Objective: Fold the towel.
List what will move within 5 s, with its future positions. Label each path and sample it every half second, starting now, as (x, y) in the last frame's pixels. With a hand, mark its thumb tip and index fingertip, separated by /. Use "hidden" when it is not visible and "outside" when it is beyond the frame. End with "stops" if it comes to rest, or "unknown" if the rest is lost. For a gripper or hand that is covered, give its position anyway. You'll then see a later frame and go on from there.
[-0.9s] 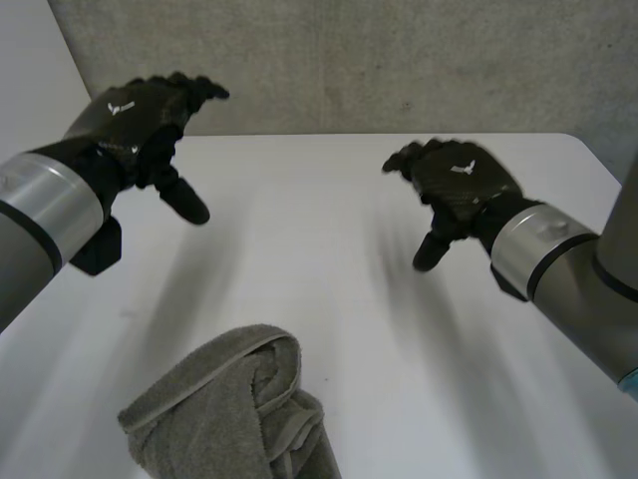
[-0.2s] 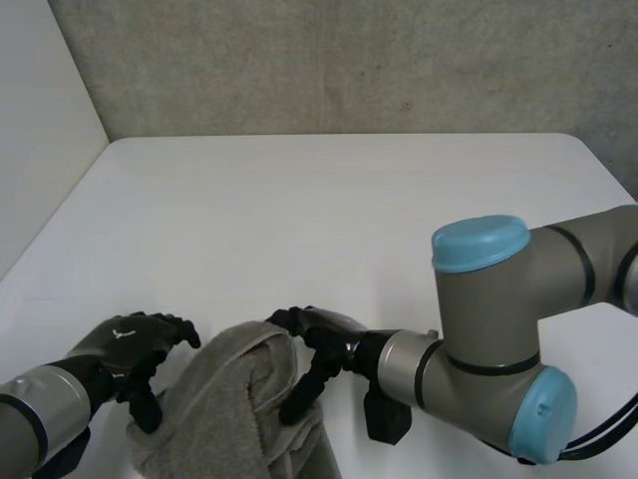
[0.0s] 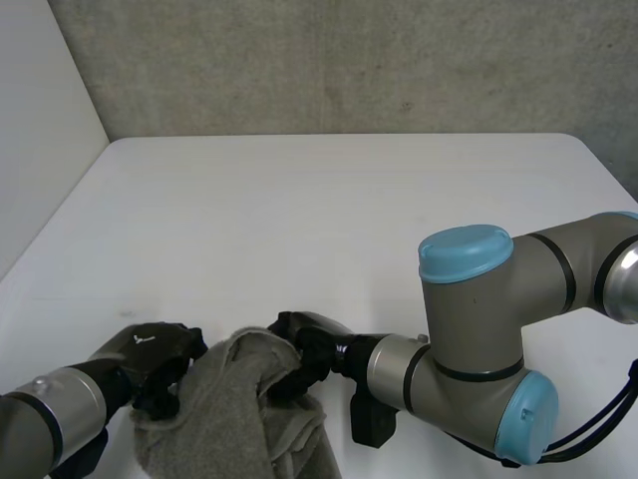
gray towel: (233, 415) (272, 100) (290, 290) (297, 300) (297, 315) (300, 315) (313, 305) (325, 295) (328, 294) (330, 289) (317, 277)
left hand: (171, 410)/(202, 354) (126, 36)/(135, 20) (227, 354)/(247, 307) (232, 357)/(248, 298) (210, 362)/(229, 282) (208, 372)/(230, 283) (202, 373)/(226, 299) (197, 375)/(222, 315) (199, 372)/(222, 319) (195, 339)/(213, 307) (138, 269)/(149, 245)
right hand: (271, 394)/(271, 332) outside (379, 327)/(348, 277) (421, 365)/(389, 300) (420, 404)/(388, 343) (392, 399)/(357, 330) (431, 352)/(404, 296) (471, 305)/(450, 263) (479, 301)/(458, 259) (480, 302)/(458, 259) (482, 286)/(462, 252)

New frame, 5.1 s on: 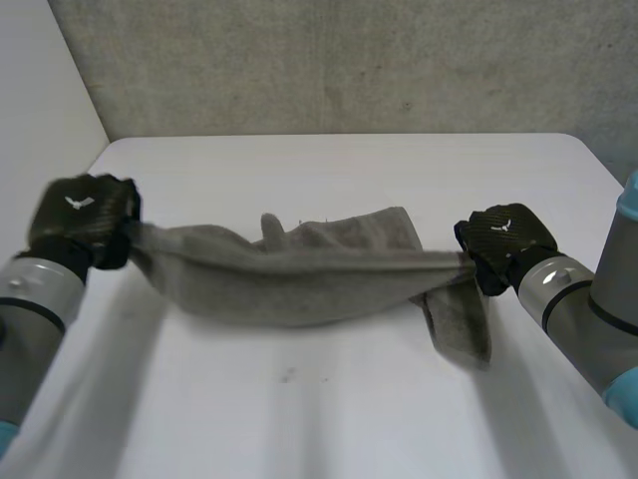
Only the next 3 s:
gray towel: (314, 274) (312, 247) (333, 309) (296, 35) (316, 121) (335, 207) (347, 258)
left hand: (124, 253)/(134, 231) (96, 220)/(111, 193) (159, 244)/(170, 224) (94, 54)/(102, 30) (104, 133)/(112, 110) (114, 212)/(122, 190) (120, 259)/(129, 237)
right hand: (482, 282)/(464, 250) (538, 195)/(513, 158) (481, 235)/(461, 216) (505, 66)/(469, 20) (511, 174)/(483, 118) (517, 283)/(498, 216) (520, 348)/(506, 275)

